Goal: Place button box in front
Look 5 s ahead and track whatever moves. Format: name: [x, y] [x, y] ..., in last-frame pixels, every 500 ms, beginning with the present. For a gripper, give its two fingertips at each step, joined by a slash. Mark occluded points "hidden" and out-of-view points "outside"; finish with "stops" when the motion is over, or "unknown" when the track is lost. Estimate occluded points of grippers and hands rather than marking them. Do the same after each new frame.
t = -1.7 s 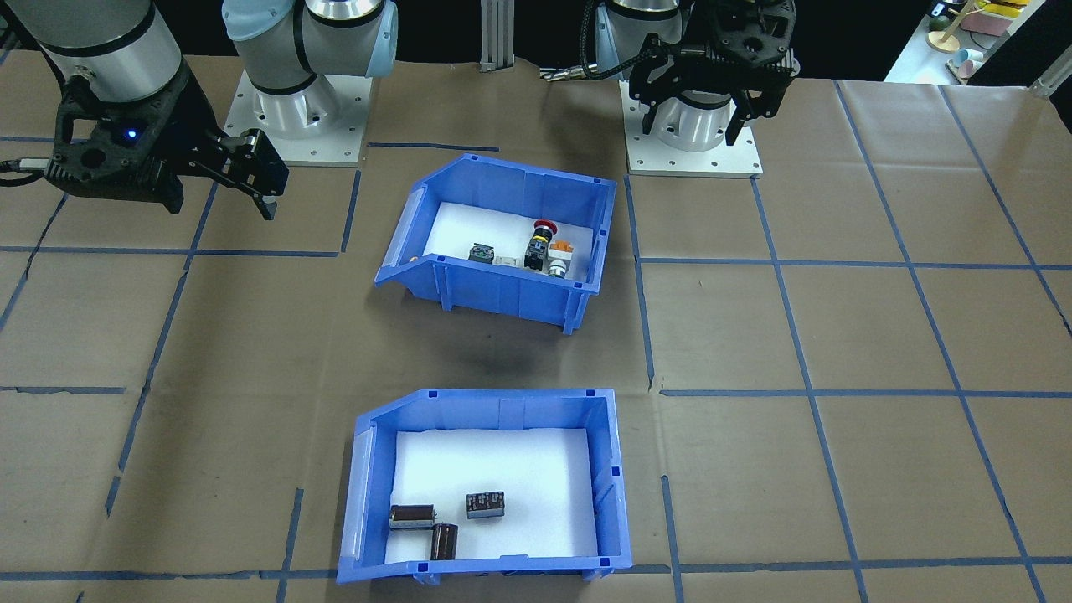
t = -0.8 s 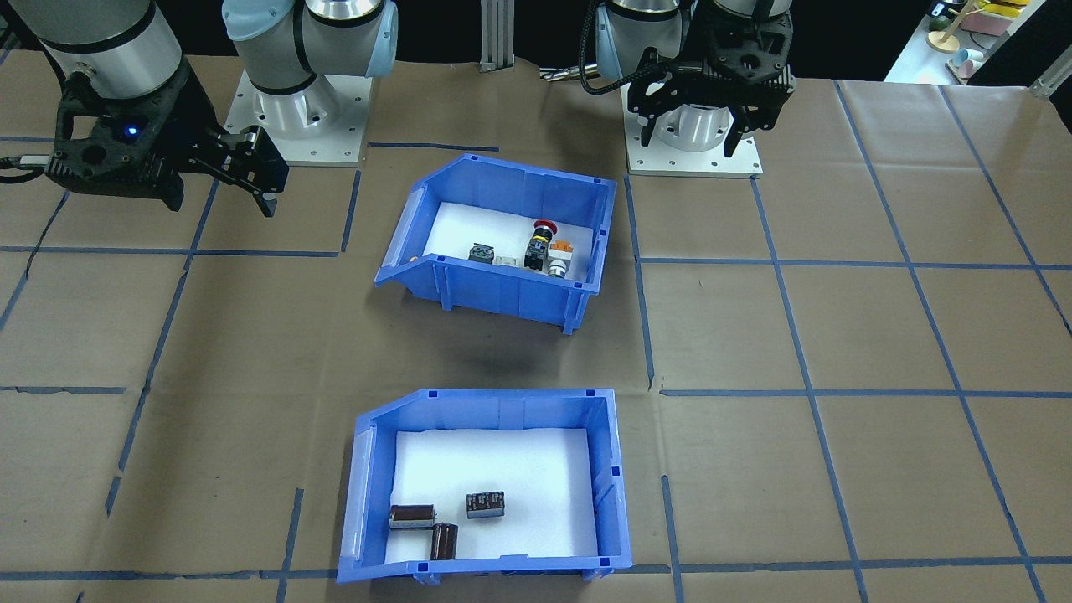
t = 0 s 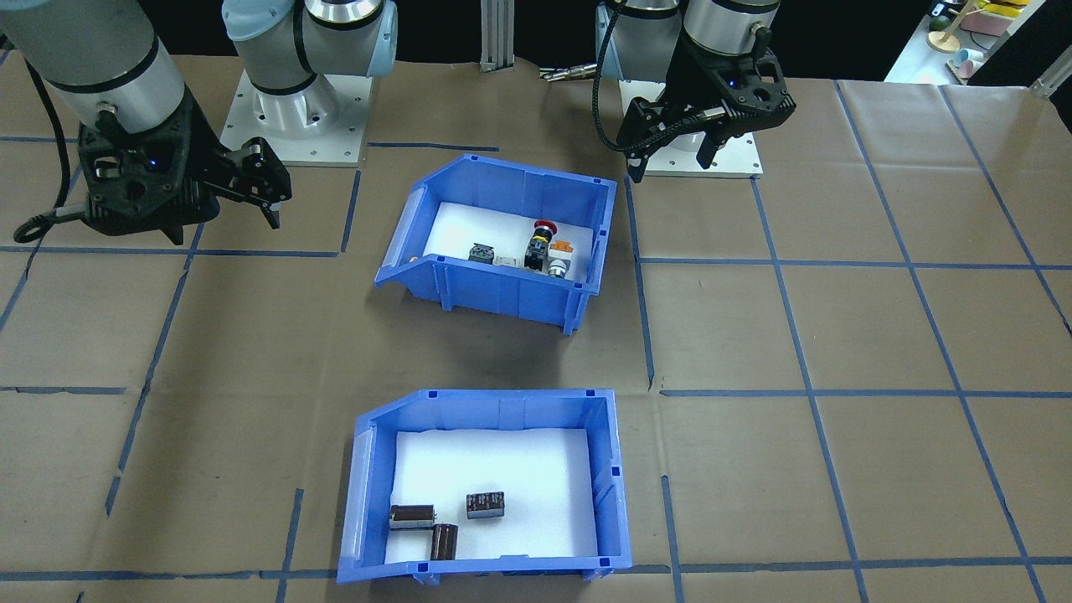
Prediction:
blue bin with push buttons: [499, 243] [499, 243] [499, 243] [499, 243] [499, 243] [500, 241] [501, 240] [504, 237] [511, 238] [552, 283] [547, 382]
blue bin with black capacitors: [487, 484] [487, 484] [487, 484] [487, 484] [487, 484] [487, 483] [487, 483] [442, 491] [375, 498] [203, 464] [144, 391]
robot's left gripper: [700, 165]/[637, 178] [650, 124]/[614, 159] [596, 110]/[586, 155] [564, 141]/[558, 183] [557, 153]/[552, 194] [547, 166]/[543, 207] [530, 180]/[527, 211] [510, 184]/[510, 185] [519, 182]/[519, 182] [553, 222]/[553, 222] [550, 305]/[550, 305]
robot's right gripper: [273, 223]/[184, 239] [308, 267]/[230, 314] [395, 300]/[354, 371] [476, 330]/[462, 401] [505, 352]/[499, 420] [523, 377]/[520, 431] [519, 402]/[519, 410] [500, 413]/[500, 418] [402, 424]/[402, 428] [256, 384]/[256, 387] [172, 316]/[171, 319]

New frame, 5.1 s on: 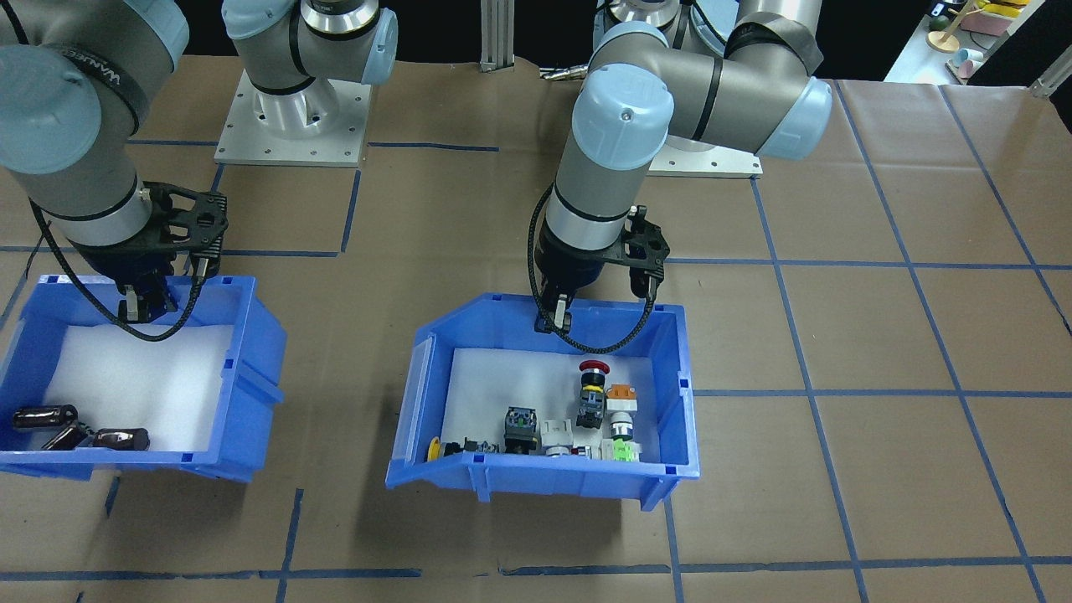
blue bin with push buttons: [546, 400] [497, 474] [484, 485] stops
blue bin with black capacitors: [134, 377] [146, 365] [148, 364] [153, 362] [176, 345] [198, 328] [223, 311] [285, 295] [348, 280] [380, 279] [405, 282]
robot's left gripper: [544, 323]/[544, 323] [493, 404]/[493, 404] [472, 410]/[471, 417] [493, 355]/[488, 406] [570, 214]/[536, 259] [645, 99]/[571, 120] [725, 92]/[642, 95] [745, 120]/[662, 113] [741, 136]/[659, 128] stops
robot's right gripper: [172, 306]/[172, 309] [183, 293]/[182, 296] [185, 294]/[185, 298] [185, 295]/[184, 298] [191, 291]/[190, 294] [204, 275]/[204, 279] [254, 244]/[254, 248] [318, 229]/[317, 232] [398, 218]/[397, 221] [463, 223]/[463, 225] [470, 219]/[470, 224]

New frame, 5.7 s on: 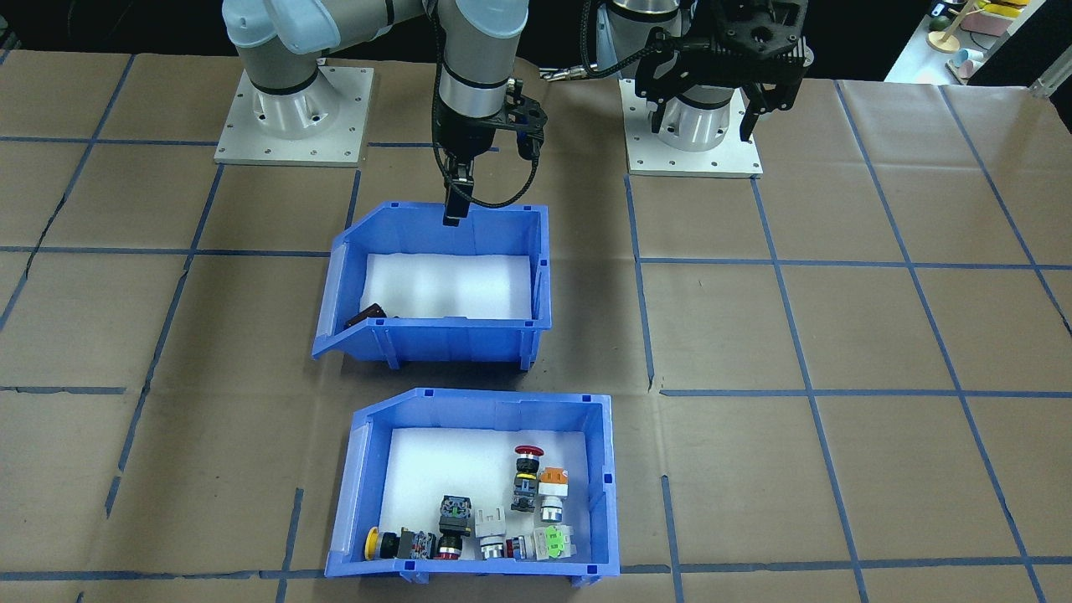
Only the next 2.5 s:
robot's right gripper: [451, 179]/[451, 224] [383, 171]/[369, 217] [323, 192]/[267, 231] [288, 223]/[203, 239] [289, 220]/[206, 220] [287, 210]/[205, 206]

